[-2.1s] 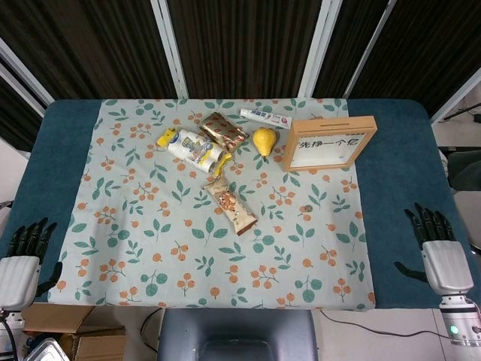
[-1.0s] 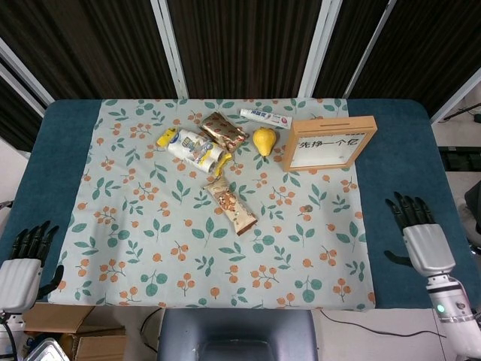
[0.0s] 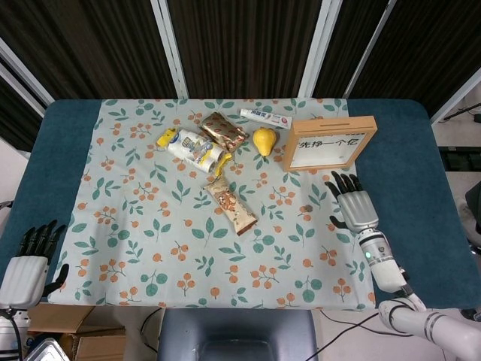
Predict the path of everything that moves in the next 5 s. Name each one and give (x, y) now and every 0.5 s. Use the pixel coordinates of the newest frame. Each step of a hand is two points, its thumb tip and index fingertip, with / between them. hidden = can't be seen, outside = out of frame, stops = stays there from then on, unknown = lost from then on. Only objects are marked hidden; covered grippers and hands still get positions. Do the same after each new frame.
right robot hand: (331, 217)/(325, 182) (321, 216)/(319, 200) (316, 216)/(315, 201) (312, 215)/(311, 202) (311, 215)/(309, 205) (310, 215)/(308, 205) stops

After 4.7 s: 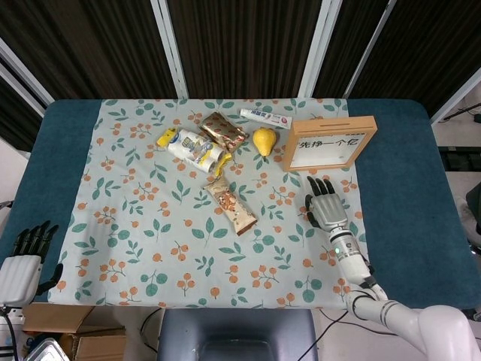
small silver coin: (308, 210) (308, 210) (308, 210) (308, 210) (308, 208) (308, 207) (309, 206) (309, 205) (307, 198) (311, 177) (331, 133)
right robot hand: (309, 212)/(307, 208) (308, 212)/(307, 208) (308, 213)/(305, 204) (307, 213)/(305, 205) (307, 211)/(306, 204) (308, 210)/(307, 204) (309, 208)/(308, 203) (309, 206)/(308, 202) (307, 200)/(307, 196) (311, 178)/(311, 175) (331, 134)/(331, 131)

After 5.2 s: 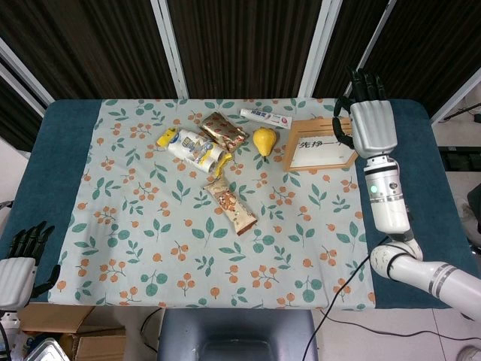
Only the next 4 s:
small silver coin: (335, 117) (344, 120) (345, 118) (335, 119) (330, 121) (329, 122) hidden (316, 161) (316, 161)
left robot hand: (57, 265)/(54, 226) (57, 265)/(54, 226) (55, 266)/(52, 227) (54, 266)/(51, 228) (53, 267)/(49, 228) (52, 267)/(48, 227) (52, 266)/(47, 227) (51, 265)/(47, 226) (48, 265)/(44, 225)
right robot hand: (335, 119)/(336, 115) (344, 121)/(345, 118) (345, 120)/(346, 117) (335, 121)/(335, 118) (330, 122)/(330, 119) (328, 124)/(328, 120) (328, 125)/(325, 114) (334, 129)/(336, 86) (412, 204)/(425, 156)

